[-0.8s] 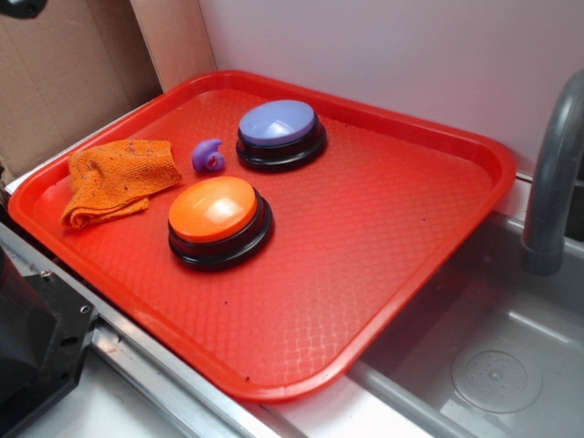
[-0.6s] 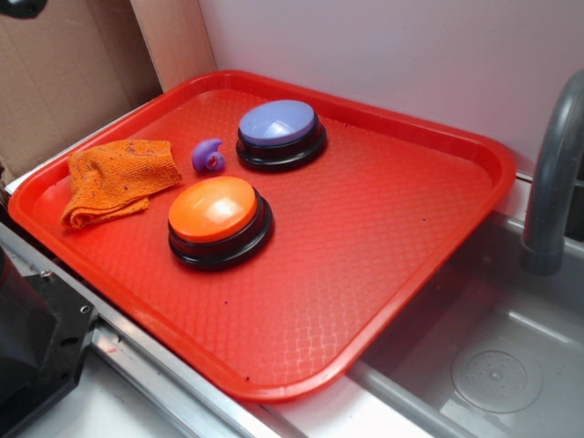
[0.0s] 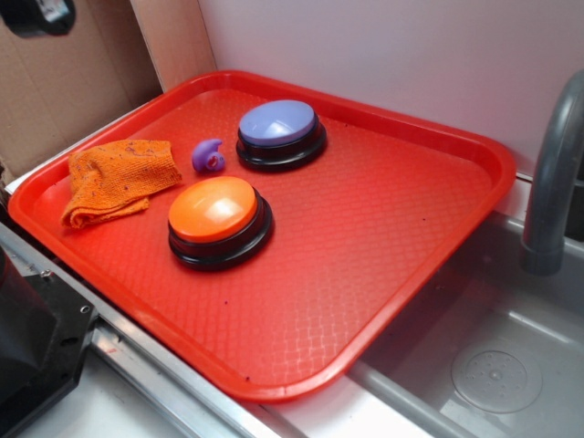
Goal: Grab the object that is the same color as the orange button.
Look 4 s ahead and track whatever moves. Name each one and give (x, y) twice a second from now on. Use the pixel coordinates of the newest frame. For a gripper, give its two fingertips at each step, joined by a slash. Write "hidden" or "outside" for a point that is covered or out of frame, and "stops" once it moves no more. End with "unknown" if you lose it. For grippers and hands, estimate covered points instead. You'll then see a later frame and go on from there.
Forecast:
orange cloth: (118, 180) (118, 180) (118, 180) (119, 181) (120, 182) (117, 179) (116, 179) (112, 157) (110, 144)
robot's right gripper: outside/(50, 33) outside/(78, 70) (30, 151)/(98, 120) (73, 189)/(128, 154) (96, 203)/(146, 168) (102, 198)/(137, 175) (105, 193)/(130, 181) (106, 175)/(124, 170) (112, 110)/(129, 112)

